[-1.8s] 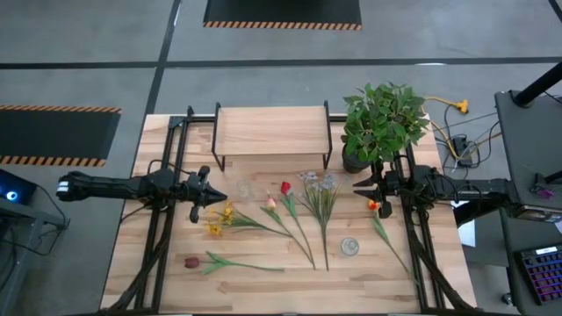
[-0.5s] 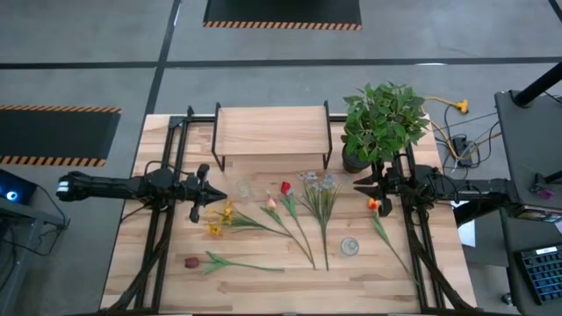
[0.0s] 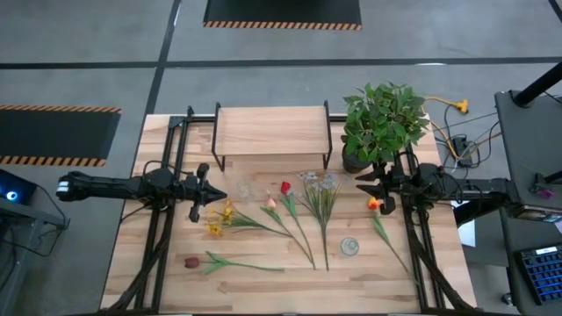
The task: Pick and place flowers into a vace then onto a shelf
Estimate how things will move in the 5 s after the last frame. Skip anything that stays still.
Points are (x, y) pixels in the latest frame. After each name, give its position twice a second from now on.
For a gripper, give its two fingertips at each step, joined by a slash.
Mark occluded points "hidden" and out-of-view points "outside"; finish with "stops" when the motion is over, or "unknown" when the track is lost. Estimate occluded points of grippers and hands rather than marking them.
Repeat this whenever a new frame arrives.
orange tulip: (387, 239) (387, 239) (387, 239) (387, 239) (387, 239) (387, 239) (387, 239) (387, 238) (386, 237) (385, 233) (374, 221)
robot's right gripper: (356, 186)/(355, 179) (356, 194)/(355, 186) (362, 206)/(365, 200) (378, 214)/(385, 208) (381, 222)/(390, 217) (380, 231)/(387, 224) (378, 230)/(385, 224) (377, 231)/(384, 226) (380, 230)/(380, 230) (376, 227)/(377, 227) (362, 217)/(363, 216)

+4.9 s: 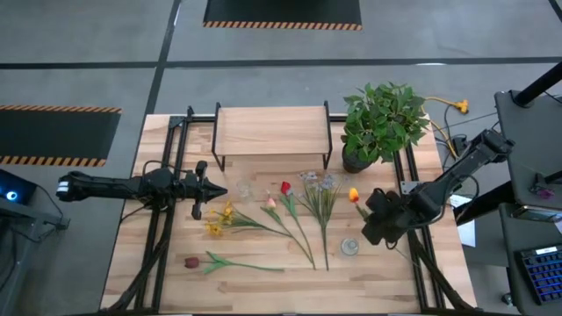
orange tulip: (376, 225) (365, 208) (355, 188) (352, 200) (350, 212) (350, 216) (350, 221) (351, 224) (354, 230) (354, 234) (352, 239)
robot's right gripper: (365, 219)/(365, 219) (355, 201)/(355, 201) (348, 186)/(348, 186) (347, 201)/(347, 201) (345, 212)/(345, 211) (346, 218)/(346, 218) (346, 222)/(346, 222) (345, 224)/(345, 224) (347, 229)/(347, 228) (346, 239)/(349, 232) (352, 244)/(354, 230)

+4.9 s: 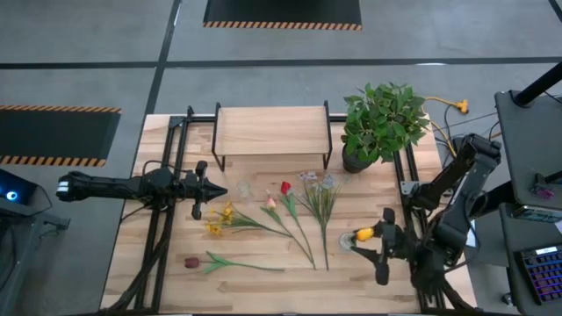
orange tulip: (357, 238) (335, 245) stops
robot's right gripper: (351, 245)/(353, 232) (356, 250)/(358, 233) (357, 237)/(359, 222) (357, 212)/(361, 198) (344, 196)/(350, 186) (338, 186)/(346, 178) (333, 193)/(341, 185) (339, 203)/(347, 196) (344, 201)/(353, 194) (339, 200)/(348, 194) (336, 197)/(345, 191)

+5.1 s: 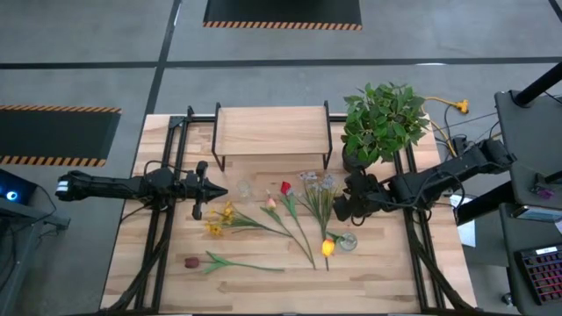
robot's right gripper: (334, 199)/(343, 192) (331, 205)/(340, 197) (325, 210)/(337, 200) (325, 211)/(337, 202) (331, 209)/(335, 205) (333, 207)/(333, 207) (323, 204)/(323, 204) (325, 204)/(325, 204) (322, 213)/(328, 206) (323, 221)/(332, 210) (325, 223)/(332, 213)

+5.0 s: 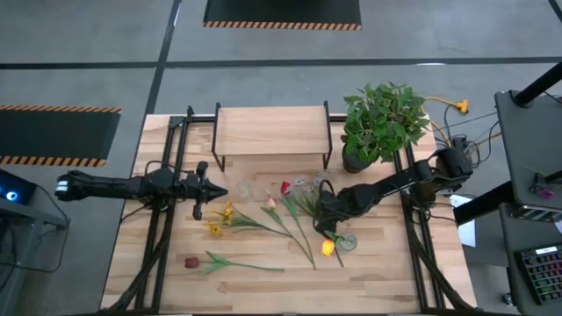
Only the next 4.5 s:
orange tulip: (335, 241) (341, 238) (406, 215) (407, 202) (403, 205) stops
clear glass vase: (348, 241) (354, 241) (403, 225) (403, 225) (403, 225) hidden hidden (403, 225) stops
pale blue flower bunch: (317, 212) (321, 209) (306, 212) (303, 212) (294, 205) (327, 215) (350, 230) (372, 246) (372, 245) (372, 237)
robot's right gripper: (325, 223)/(332, 213) (331, 217)/(332, 216) (325, 216)/(325, 216) (318, 214)/(318, 214) (319, 211)/(319, 211) (348, 218)/(348, 218) (369, 236)/(369, 236) (387, 235)/(387, 235) (389, 227)/(389, 227) (390, 220)/(390, 220)

